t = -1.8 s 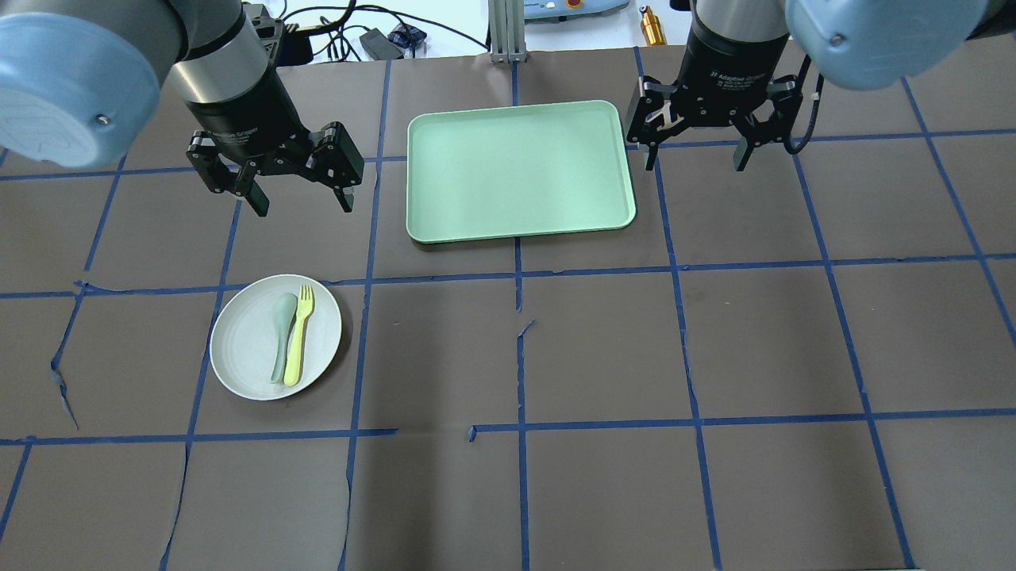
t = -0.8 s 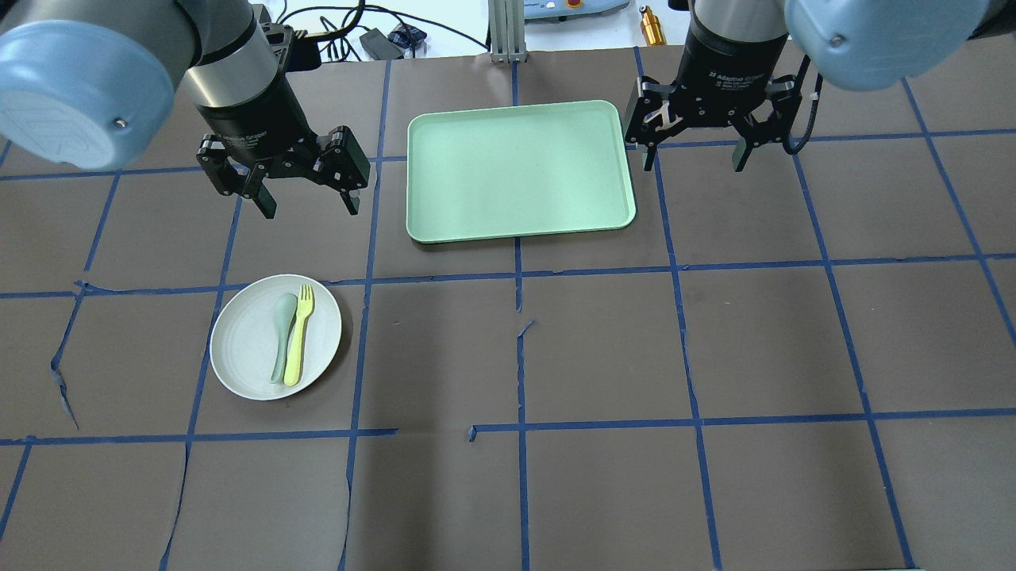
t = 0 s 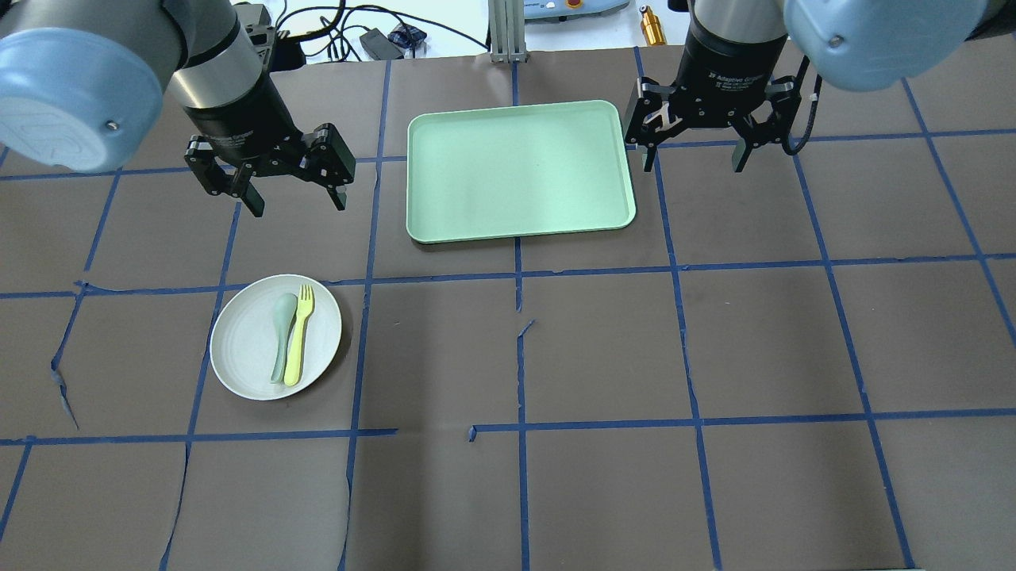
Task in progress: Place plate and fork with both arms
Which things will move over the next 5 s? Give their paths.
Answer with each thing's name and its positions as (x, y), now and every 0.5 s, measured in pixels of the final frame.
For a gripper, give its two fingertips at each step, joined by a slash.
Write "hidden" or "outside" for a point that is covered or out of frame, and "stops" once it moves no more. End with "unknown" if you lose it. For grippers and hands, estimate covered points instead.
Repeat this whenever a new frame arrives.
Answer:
white round plate: (276, 336) (276, 336) (276, 336) (276, 336) (276, 336) (274, 318) (270, 285) (288, 239) (363, 175) (485, 150) (518, 157)
yellow plastic fork: (299, 335) (299, 335) (299, 335) (299, 335) (299, 335) (297, 316) (294, 284) (311, 237) (381, 176) (501, 151) (532, 159)
pale green spoon: (283, 335) (283, 335) (283, 335) (283, 335) (283, 335) (280, 318) (276, 287) (292, 244) (363, 186) (483, 161) (514, 167)
robot's left gripper: (265, 212)/(340, 205) (170, 227)/(238, 216) (155, 293)/(205, 283) (188, 329)/(227, 321) (207, 344)/(239, 337) (219, 342)/(230, 340) (210, 311)/(211, 311) (227, 247)/(229, 247) (342, 167)/(344, 166) (439, 159)/(440, 158) (461, 172)/(463, 171)

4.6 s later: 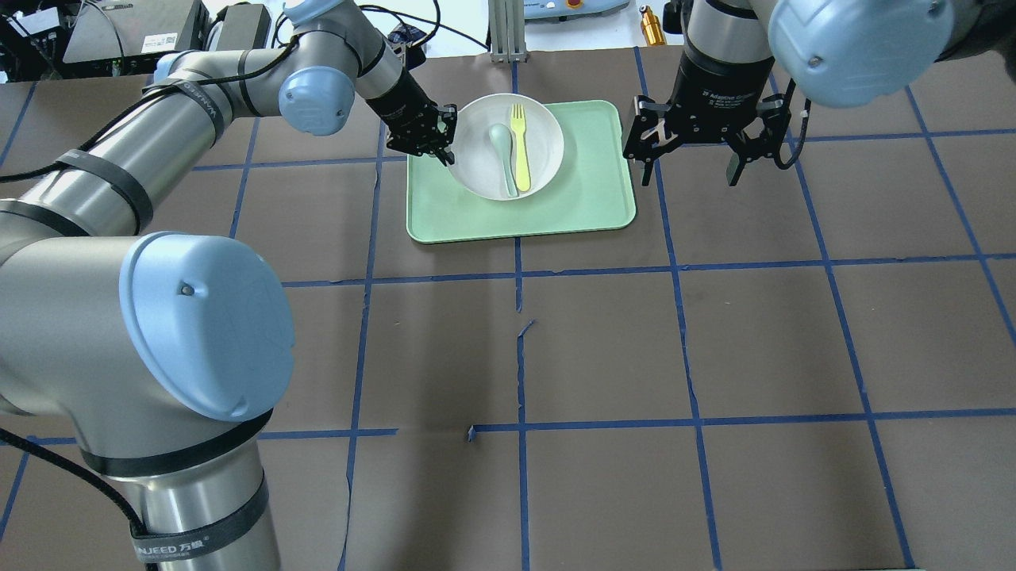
white round plate: (505, 146) (519, 158) stops
yellow plastic fork: (521, 147) (533, 160) (540, 165) (540, 165) (540, 165) (540, 165) (540, 165) (540, 165) (541, 165) (543, 150) (564, 125)
pale green spoon: (503, 157) (515, 168) stops
robot's left gripper: (447, 161)/(448, 161) (463, 173)/(465, 172) (458, 167)/(478, 160) (386, 157)/(437, 143) (287, 161)/(347, 157) (281, 182)/(341, 178) stops
robot's right gripper: (649, 179)/(728, 179) (649, 179)/(728, 179) (644, 167)/(720, 168) (601, 129)/(666, 131) (553, 122)/(589, 124) (544, 147)/(563, 148) (534, 161)/(554, 162) (535, 169)/(554, 170) (539, 173)/(550, 173) (540, 161)/(550, 162) (555, 128)/(566, 129)

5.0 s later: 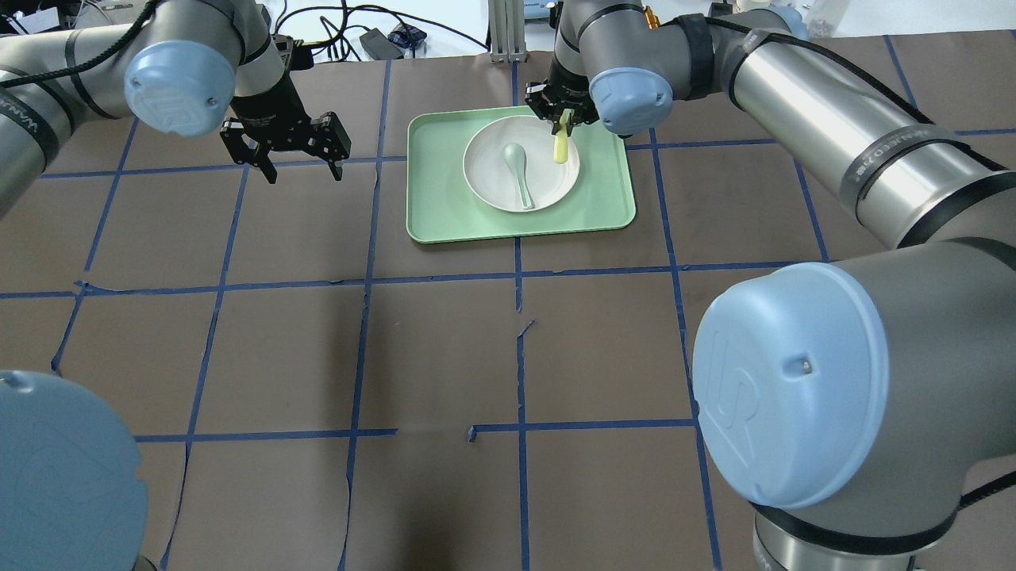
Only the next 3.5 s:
yellow plastic fork: (564, 125) (590, 154) (594, 173) stops
robot's left gripper: (277, 181)/(338, 178) (278, 179)/(339, 176) (279, 181)/(340, 178) (273, 170)/(335, 167) (260, 181)/(329, 173) (286, 185)/(361, 178) (265, 187)/(340, 181) (240, 198)/(315, 187)
robot's right gripper: (555, 128)/(566, 129) (587, 156)/(597, 157) (592, 176)/(606, 176) (589, 155)/(642, 153) (622, 152)/(689, 147) (636, 172)/(711, 167) (647, 182)/(727, 176) (651, 182)/(734, 176)

